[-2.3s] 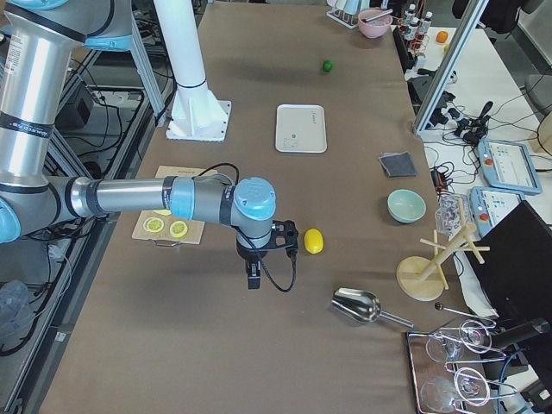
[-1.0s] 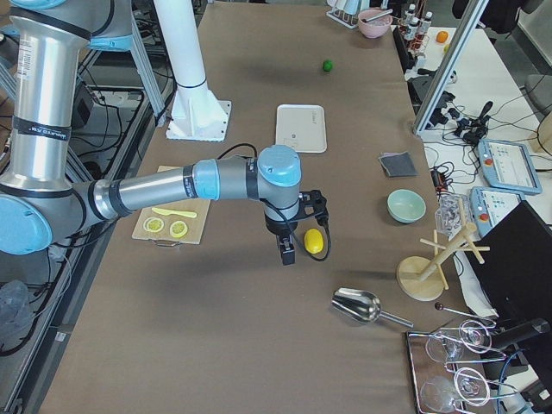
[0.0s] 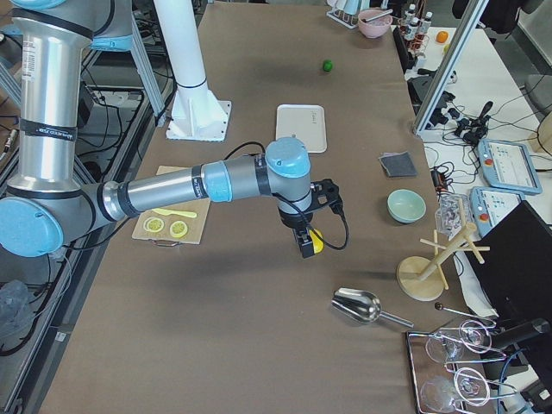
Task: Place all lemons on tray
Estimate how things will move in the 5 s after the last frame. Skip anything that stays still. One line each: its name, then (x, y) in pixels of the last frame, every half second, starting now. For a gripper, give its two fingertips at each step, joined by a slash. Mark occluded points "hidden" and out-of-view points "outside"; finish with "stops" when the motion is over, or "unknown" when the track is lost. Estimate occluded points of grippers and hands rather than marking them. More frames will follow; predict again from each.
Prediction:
green lime: (328, 66) (328, 66) (328, 66) (328, 66) (329, 66) (330, 67) (316, 91) (307, 107) (304, 116) stops
robot's left gripper: outside (337, 22)/(327, 29) (331, 55)/(319, 61) (327, 66)/(315, 71) (329, 69)/(317, 74) (331, 73)/(324, 76) (316, 95)/(312, 97) (306, 110)/(303, 112) (315, 94)/(308, 97) (324, 67)/(316, 69) (325, 66)/(316, 69)
robot's right gripper: (296, 227)/(307, 254) (303, 210)/(312, 235) (299, 202)/(310, 225) (298, 203)/(308, 225) (298, 203)/(308, 225) (298, 203)/(308, 225) (298, 203)/(308, 225) (298, 204)/(308, 226) (298, 208)/(308, 230) (305, 218)/(310, 241) (317, 229)/(323, 252)

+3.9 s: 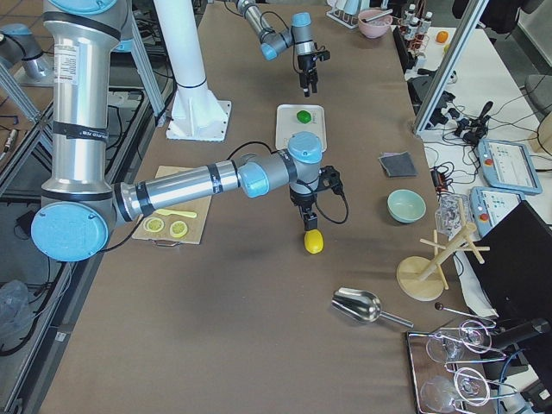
yellow lemon: (314, 241) (314, 241) (314, 241) (314, 241) (314, 241) (314, 241) (315, 243) (314, 229) (313, 210) (309, 175) (305, 140)
robot's left gripper: (313, 98)/(306, 101) (324, 69)/(316, 71) stops
robot's right gripper: (298, 206)/(308, 229) (303, 217)/(310, 240) (315, 229)/(320, 253) (321, 228)/(339, 242) (308, 227)/(332, 233) (306, 231)/(330, 234) (306, 241)/(329, 243) (307, 241)/(324, 245) (308, 202)/(319, 212) (306, 149)/(309, 161) (300, 119)/(300, 130)

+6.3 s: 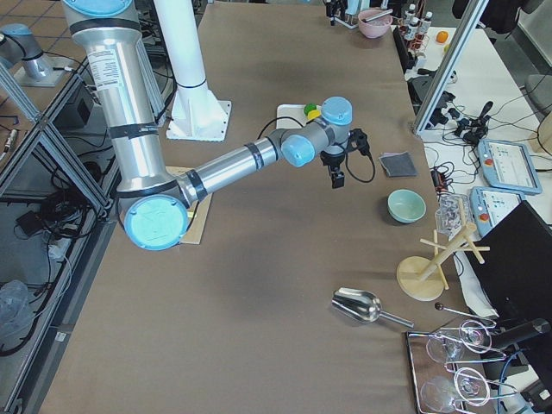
robot's left gripper: (340, 27)/(331, 31) outside outside outside outside outside outside/(308, 1) outside/(304, 3) stops
robot's right gripper: (326, 167)/(335, 187) (320, 226)/(333, 252) (290, 266)/(297, 297) (269, 281)/(272, 313) stops

